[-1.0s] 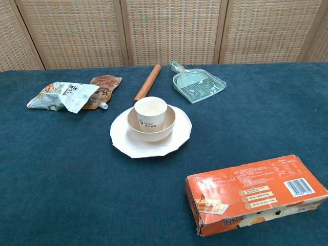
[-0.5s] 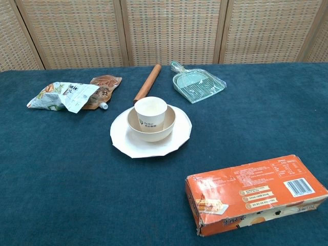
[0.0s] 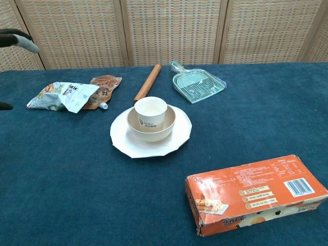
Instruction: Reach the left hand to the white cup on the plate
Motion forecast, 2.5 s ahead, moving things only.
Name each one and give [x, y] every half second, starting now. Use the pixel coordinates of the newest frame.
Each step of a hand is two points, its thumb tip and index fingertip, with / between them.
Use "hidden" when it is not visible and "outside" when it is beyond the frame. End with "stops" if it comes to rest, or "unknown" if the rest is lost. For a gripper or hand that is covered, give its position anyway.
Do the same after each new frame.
white paper cup: [151, 117] [151, 117] [152, 117] [151, 113] [133, 73] [73, 114]
left robot hand: [11, 107]/[38, 51] [94, 112]/[121, 73] [134, 118]/[154, 92] [142, 112]/[156, 94] [122, 71]/[139, 50] [63, 113]/[79, 92]

